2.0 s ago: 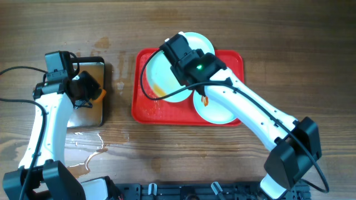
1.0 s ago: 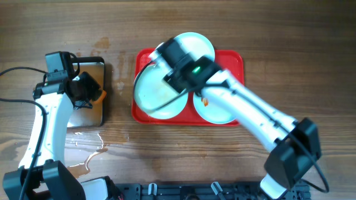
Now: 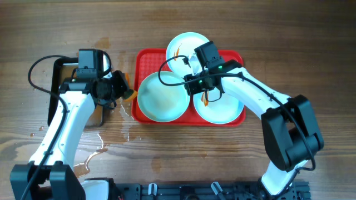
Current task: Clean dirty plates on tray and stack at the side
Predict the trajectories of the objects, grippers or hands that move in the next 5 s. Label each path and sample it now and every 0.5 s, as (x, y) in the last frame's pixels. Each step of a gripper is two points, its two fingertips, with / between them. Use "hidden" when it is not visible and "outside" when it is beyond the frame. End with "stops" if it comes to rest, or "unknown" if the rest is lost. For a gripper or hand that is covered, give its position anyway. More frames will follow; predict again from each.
orange sponge: (130, 96) (131, 97) (145, 99) (160, 102) (167, 103) (152, 103) (135, 100) (113, 97) (107, 100) stops
robot's left gripper: (126, 87)/(126, 87) (128, 89)/(128, 89) (144, 90)/(144, 90) (160, 93)/(160, 93) (165, 97)/(165, 97) (140, 99)/(140, 99) (125, 89)/(125, 89) (103, 92)/(103, 92) (101, 95)/(101, 95) stops
robot's right gripper: (186, 87)/(186, 87) (187, 91)/(187, 91) (187, 91)/(187, 91) (187, 91)/(187, 91) (187, 91)/(188, 91) (185, 91)/(185, 91) (185, 91)/(185, 91) (187, 75)/(187, 75) (180, 76)/(189, 72) (179, 88)/(192, 82) (184, 91)/(185, 90)

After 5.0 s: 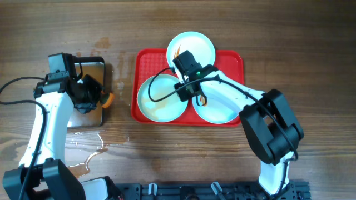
pale blue plate: (162, 98) (163, 90) (167, 74) (168, 72) (167, 71) (195, 65) (270, 47) (273, 60) (271, 67) stops
robot's right gripper: (184, 91)/(185, 90) (184, 76)/(184, 76) (186, 59)/(186, 59) (182, 55)/(182, 55) (173, 66)/(173, 66) (218, 50)/(219, 50) (294, 60)/(294, 60) (296, 68)/(299, 72) (244, 55)/(259, 63) (222, 42)/(238, 47) (217, 51)/(232, 58)

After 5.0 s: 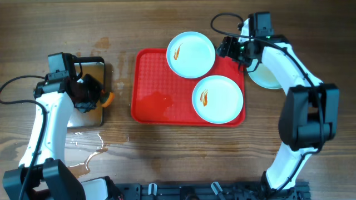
pale blue plate: (191, 55) (191, 55) (186, 58) (172, 66) (159, 74) (163, 91) (162, 91) stops
orange sponge: (107, 99) (107, 99) (107, 99) (107, 99) (107, 99) (118, 97) (136, 97) (150, 97) (163, 98) (150, 100) (149, 96)
robot's left gripper: (101, 94)/(101, 94) (101, 94)/(101, 94) (101, 94)/(101, 94) (101, 94)/(101, 94) (101, 94)/(101, 94) (113, 90)/(113, 90) (132, 89)/(132, 89) (158, 91)/(158, 91) (162, 91)/(162, 91) (137, 96)/(137, 96) (149, 86)/(149, 86)
robot's right gripper: (217, 51)/(232, 58) (202, 59)/(216, 63) (196, 62)/(209, 65) (195, 66)/(197, 66) (179, 80)/(183, 80) (186, 91)/(186, 90) (184, 88)/(184, 88) stops

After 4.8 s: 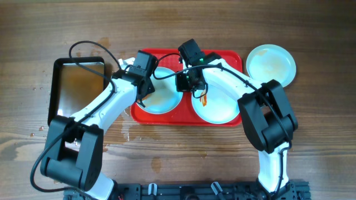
pale blue plate: (159, 91) (160, 91) (159, 91) (159, 91) (159, 91) (159, 91) (164, 77) (166, 73) (169, 69) (171, 66) (244, 67)
orange sponge: (145, 95) (156, 98) (143, 100) (157, 102) (150, 102) (137, 98) (90, 104) (89, 104) stops
robot's left gripper: (138, 88)/(138, 88) (152, 92)/(152, 92) (135, 97)/(135, 97) (157, 91)/(157, 91) (141, 99)/(141, 99) (120, 90)/(120, 90) (82, 101)/(82, 101) (79, 101)/(79, 101) stops
robot's right gripper: (181, 88)/(181, 88) (182, 88)/(182, 88) (181, 88)/(181, 88) (181, 88)/(182, 88) (181, 88)/(182, 88) (182, 88)/(182, 88) (188, 69)/(188, 69) (183, 55)/(183, 55) (178, 50)/(179, 50) (194, 57)/(194, 57) (295, 67)/(295, 67)

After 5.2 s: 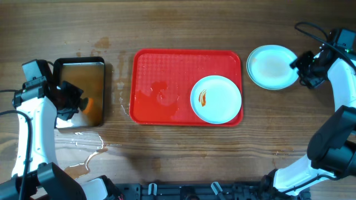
pale blue plate: (216, 99) (216, 99) (214, 99) (204, 99) (195, 99) (186, 98) (181, 92) (176, 98) (172, 99) (170, 98) (175, 96)
orange sponge: (87, 104) (87, 104) (87, 104) (87, 104) (87, 104) (96, 102) (142, 92) (173, 99) (169, 104) (157, 103) (164, 101)
robot's left gripper: (79, 102)/(79, 102) (79, 101)/(79, 101) (79, 101)/(79, 101) (79, 101)/(79, 101) (80, 101)/(80, 101) (82, 100)/(82, 100) (137, 84)/(137, 84) (175, 92)/(175, 92) (169, 98)/(169, 98) (141, 93)/(141, 93) (162, 88)/(162, 88)
robot's right gripper: (290, 66)/(302, 79) (234, 79)/(251, 84) (222, 78)/(236, 73) (221, 91)/(228, 90) (197, 90)/(216, 90) (205, 103)/(209, 104) (204, 96)/(205, 96) (198, 97)/(198, 97) (198, 97)/(199, 97) (192, 99)/(193, 99) (196, 98)/(196, 98)

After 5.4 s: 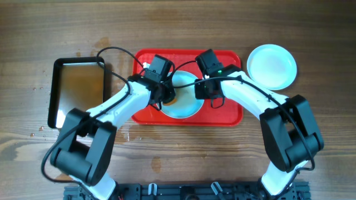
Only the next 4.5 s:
pale blue plate: (180, 94) (172, 96) (168, 97) (174, 99) (174, 99) (171, 99) (176, 99) (176, 99) (176, 98) (184, 69)
orange sponge: (169, 99) hidden hidden (160, 101) (160, 106) hidden (102, 94) (76, 100) stops
robot's left gripper: (167, 92)/(167, 92) (160, 94)/(160, 94) (137, 88)/(137, 88) (162, 93)/(162, 93) (157, 99)/(157, 99) (135, 85)/(135, 85) (94, 88)/(94, 88) (68, 96)/(68, 96) stops
robot's right gripper: (204, 93)/(204, 93) (201, 95)/(201, 95) (195, 96)/(196, 96) (198, 95)/(198, 95) (198, 95)/(198, 95) (197, 96)/(197, 96) (202, 75)/(202, 75) (197, 89)/(207, 87) (199, 96)/(199, 96) (208, 59)/(208, 59)

